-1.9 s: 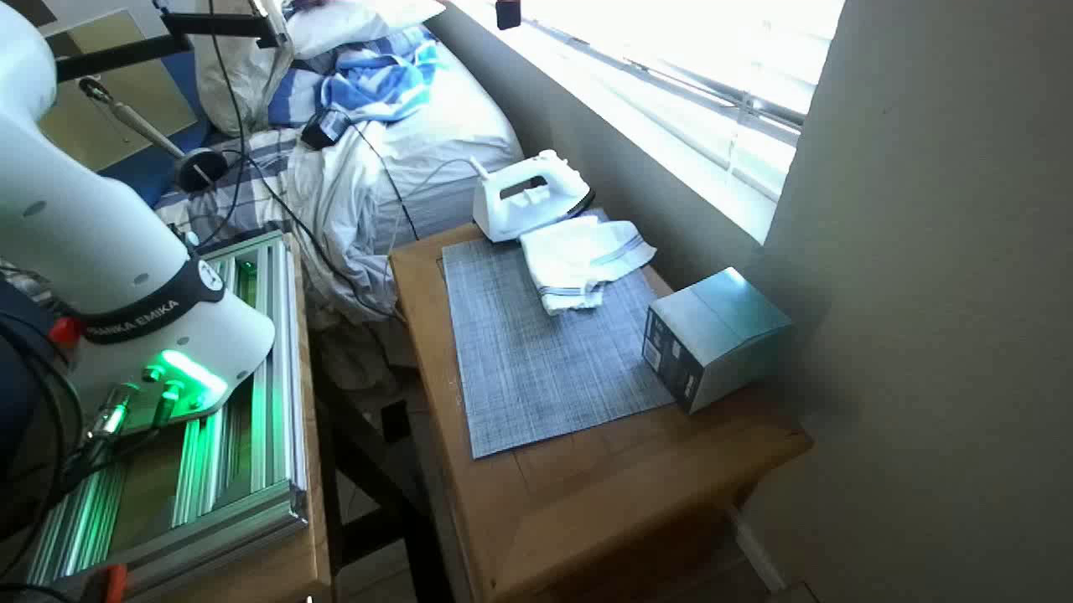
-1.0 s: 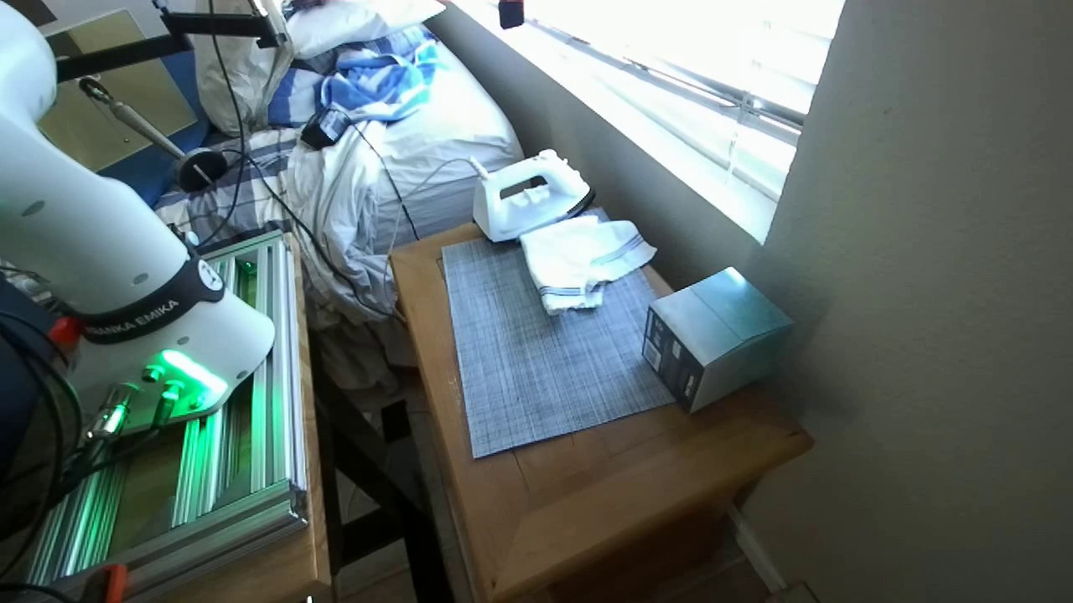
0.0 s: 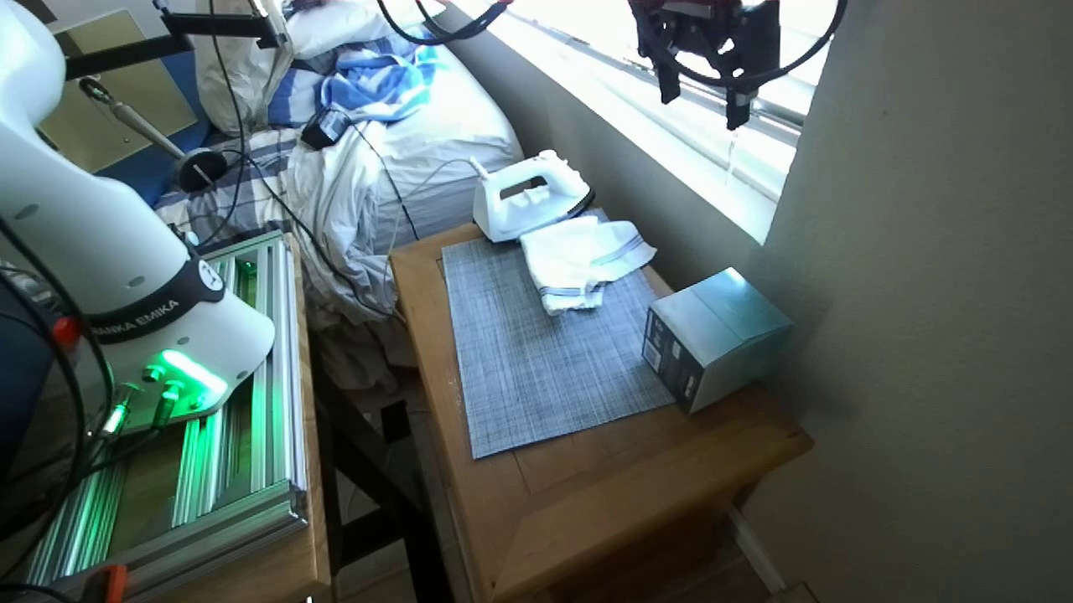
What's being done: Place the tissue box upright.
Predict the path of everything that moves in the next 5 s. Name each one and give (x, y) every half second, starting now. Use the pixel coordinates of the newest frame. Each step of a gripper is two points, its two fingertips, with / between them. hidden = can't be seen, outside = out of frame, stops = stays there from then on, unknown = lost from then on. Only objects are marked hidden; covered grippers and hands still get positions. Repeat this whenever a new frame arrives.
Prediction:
teal tissue box: (716, 338) (716, 338) (716, 338) (716, 338) (716, 338) (716, 338) (718, 339) (716, 341) (706, 348) (679, 359) (653, 371)
gripper: (737, 124)/(675, 101) (738, 246)/(685, 201) (735, 286)/(686, 238) (740, 315)/(700, 265) (780, 294)/(739, 245) (782, 301)/(736, 257) (791, 295)/(742, 254) (786, 310)/(738, 268) (764, 353)/(716, 306) (682, 365)/(640, 309) (636, 348)/(603, 285)

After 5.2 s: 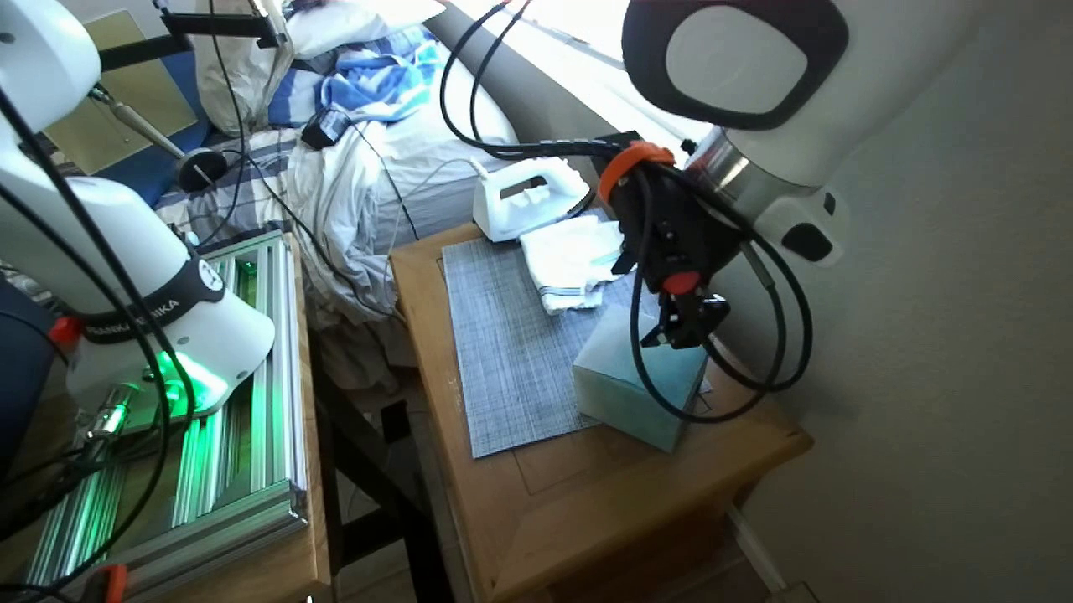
teal tissue box: (642, 375) (642, 375) (642, 375) (642, 375) (642, 375) (628, 374) (594, 372) (585, 373) (584, 373) (579, 371) (575, 368)
gripper: (646, 346)/(618, 280) (681, 383)/(645, 315) (678, 380)/(637, 314) (697, 403)/(651, 332) (715, 401)/(668, 336) (698, 404)/(657, 344) (629, 366)/(616, 331) (613, 332)/(613, 331) (635, 382)/(624, 350) (619, 417)/(601, 353) (592, 405)/(581, 338)

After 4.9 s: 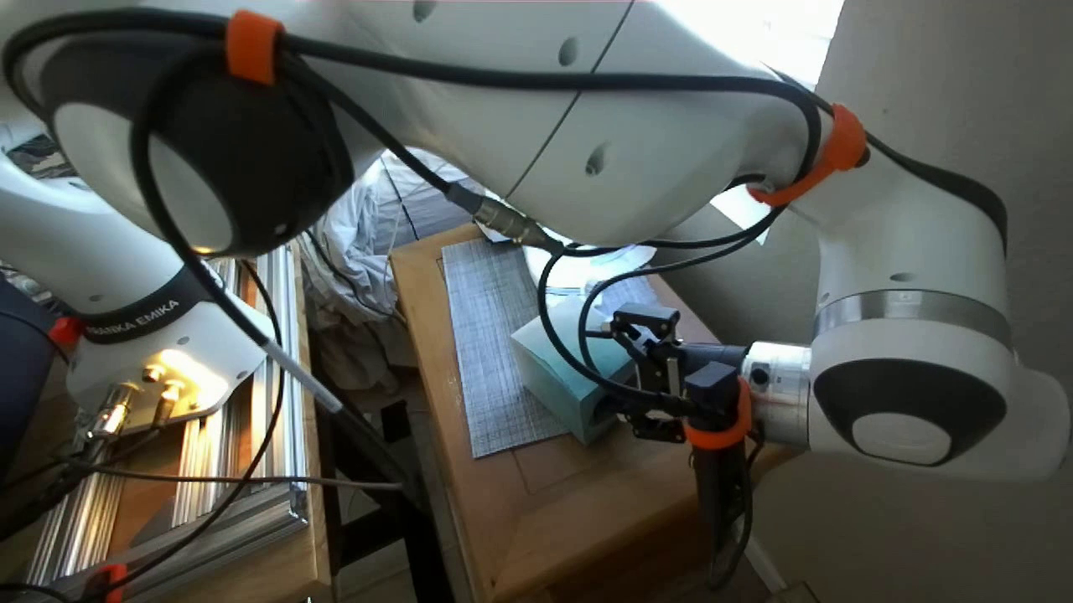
teal tissue box: (575, 368) (573, 368) (565, 360) (545, 354) (631, 377) (743, 371) (785, 378) (744, 384) (659, 381) (628, 373) (605, 367)
gripper: (595, 405)/(583, 338) (605, 414)/(592, 350) (583, 382)/(577, 333) (548, 338)/(548, 320) (608, 316)/(608, 316) (705, 317)/(705, 317) (742, 325)/(742, 325) (699, 325)/(699, 325) (594, 322)/(594, 322) (572, 323)/(572, 323) (582, 332)/(565, 304)

